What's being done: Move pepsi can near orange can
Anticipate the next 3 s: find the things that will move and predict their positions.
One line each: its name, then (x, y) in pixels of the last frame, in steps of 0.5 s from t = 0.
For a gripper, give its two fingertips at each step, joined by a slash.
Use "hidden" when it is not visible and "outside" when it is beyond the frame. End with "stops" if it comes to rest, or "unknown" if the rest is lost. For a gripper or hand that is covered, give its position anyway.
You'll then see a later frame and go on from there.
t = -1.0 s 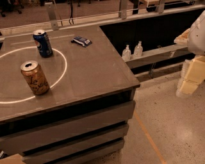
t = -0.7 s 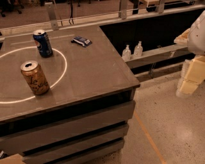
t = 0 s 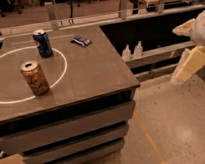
robot gripper with yellow fingers: (175, 82)/(174, 31) (158, 74)/(165, 28) (153, 71)/(162, 27) (128, 69)/(143, 34) (108, 64)/(126, 37) (103, 47)/(122, 18) (95, 34)/(115, 0)

